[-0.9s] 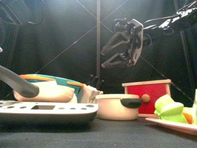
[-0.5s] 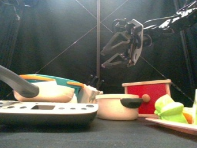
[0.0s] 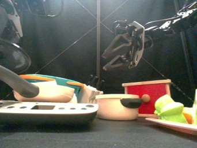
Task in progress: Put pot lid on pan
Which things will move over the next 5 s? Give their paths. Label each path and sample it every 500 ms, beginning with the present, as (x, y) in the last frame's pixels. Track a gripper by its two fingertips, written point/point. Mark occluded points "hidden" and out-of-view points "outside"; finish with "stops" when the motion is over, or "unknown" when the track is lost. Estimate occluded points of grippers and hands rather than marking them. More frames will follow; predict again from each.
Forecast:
dark glass pot lid: (7, 56) (27, 63) (40, 70) (45, 77) (49, 82) (47, 81) (49, 81) (49, 84) (51, 84) stops
left gripper: (5, 46)/(11, 45) (26, 54)/(32, 53) (38, 61)/(43, 61) (42, 70)/(47, 69) (46, 76)/(51, 76) (45, 76)/(50, 76) (47, 75)/(52, 75) (47, 79)/(51, 79) (48, 79)/(53, 79) (48, 78)/(53, 80) (48, 77)/(53, 80)
right gripper: (103, 57)/(104, 69) (107, 62)/(107, 74) (109, 65)/(109, 76) stops

